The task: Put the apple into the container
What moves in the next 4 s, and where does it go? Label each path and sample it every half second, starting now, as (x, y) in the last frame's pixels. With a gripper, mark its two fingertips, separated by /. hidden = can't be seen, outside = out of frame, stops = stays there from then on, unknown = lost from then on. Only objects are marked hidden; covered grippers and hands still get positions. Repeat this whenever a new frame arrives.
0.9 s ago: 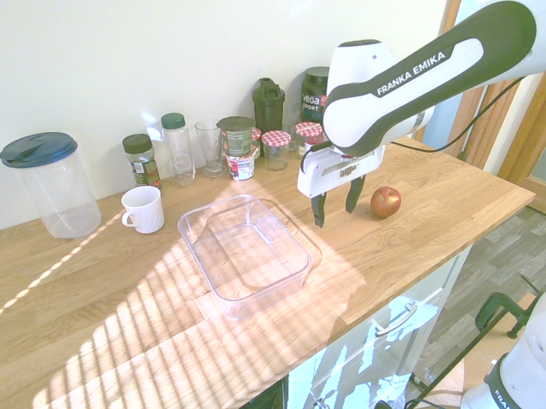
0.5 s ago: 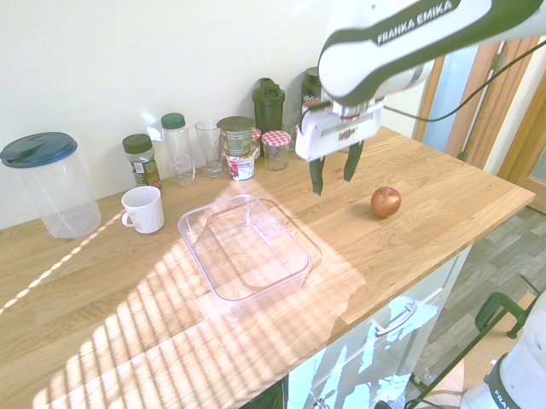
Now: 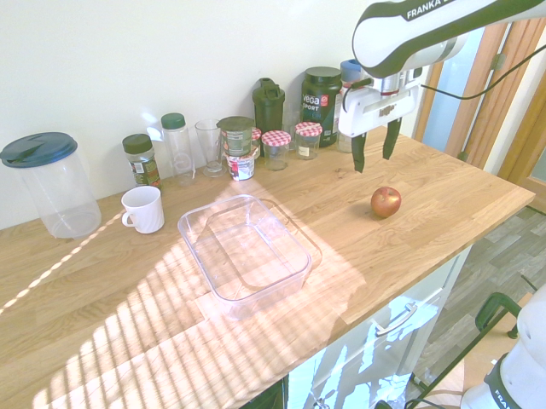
red apple: (386, 202) (386, 202) (386, 202) (385, 200) (366, 184) (276, 165) (239, 216) (237, 234) (241, 242)
robot gripper: (359, 171)/(386, 158) (380, 198)/(402, 184) (375, 209)/(397, 195) (374, 210)/(395, 195) (355, 195)/(377, 180) (264, 178)/(289, 161) (227, 231)/(252, 211) (225, 249)/(250, 228) (228, 257)/(253, 236)

